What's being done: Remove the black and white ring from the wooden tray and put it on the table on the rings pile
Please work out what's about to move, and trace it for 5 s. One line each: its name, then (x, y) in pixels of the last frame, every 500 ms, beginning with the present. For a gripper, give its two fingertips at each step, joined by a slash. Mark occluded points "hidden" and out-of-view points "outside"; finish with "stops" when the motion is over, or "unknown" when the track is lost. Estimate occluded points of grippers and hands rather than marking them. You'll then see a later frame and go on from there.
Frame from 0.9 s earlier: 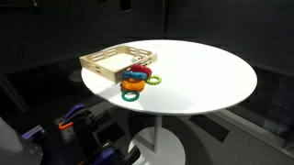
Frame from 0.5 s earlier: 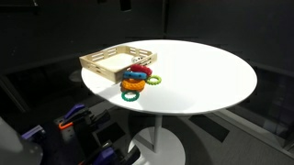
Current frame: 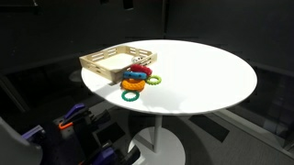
gripper: (128, 9)/(106, 4) (134, 2)/outside (137, 14)/(122, 11) (135, 30)/(123, 26) (137, 36)/(124, 32) (137, 38)/(125, 34) (137, 48)/(126, 43) (139, 56)/(128, 50) (139, 62)/(128, 56) (136, 64)/(129, 60) (134, 62)/(132, 61)

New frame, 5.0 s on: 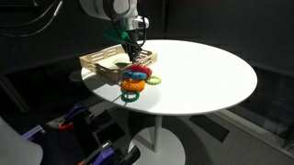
black and white ring: (137, 60) (137, 60) (137, 60) (137, 61) (137, 61) (139, 50) (146, 42) (155, 43) (150, 54) (156, 75) (159, 77)
gripper: (134, 62)/(132, 61) (137, 63)/(129, 58) (138, 64)/(128, 59) (136, 63)/(132, 60) (135, 62)/(134, 61) (137, 51)/(135, 50) (142, 42)/(141, 41) (152, 42)/(151, 41) (145, 52)/(143, 51) (139, 60)/(132, 55) (136, 55)/(125, 46)

